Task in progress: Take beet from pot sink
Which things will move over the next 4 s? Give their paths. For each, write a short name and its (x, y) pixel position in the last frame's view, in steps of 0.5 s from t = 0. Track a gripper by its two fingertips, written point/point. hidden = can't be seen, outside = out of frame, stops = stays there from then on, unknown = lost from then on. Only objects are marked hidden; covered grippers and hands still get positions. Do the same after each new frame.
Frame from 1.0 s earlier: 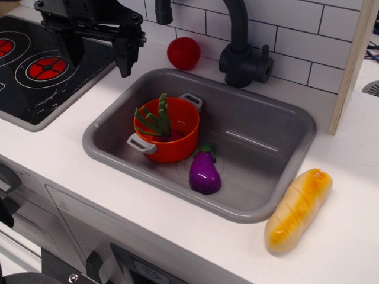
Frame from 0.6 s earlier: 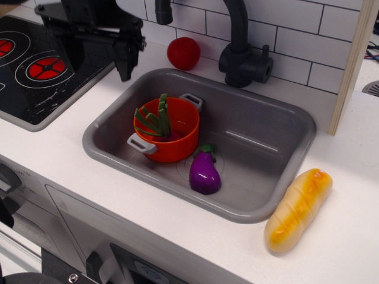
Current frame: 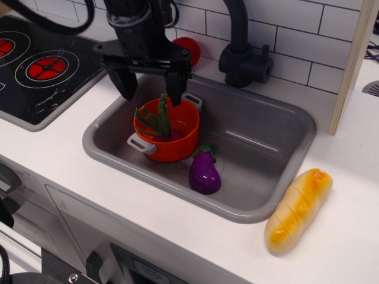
purple beet with green leaves: (162, 128) (162, 128) (163, 129) (163, 122) (165, 91) (162, 106) (158, 151) (159, 155) (155, 159)
black robot gripper: (129, 99)/(176, 105) (136, 108)/(176, 116) (145, 117)/(169, 122) (151, 104)/(161, 105) (150, 66)/(160, 67) (143, 74)/(155, 75) (143, 125)/(154, 127) (144, 132)/(155, 135) (139, 138)/(149, 140)

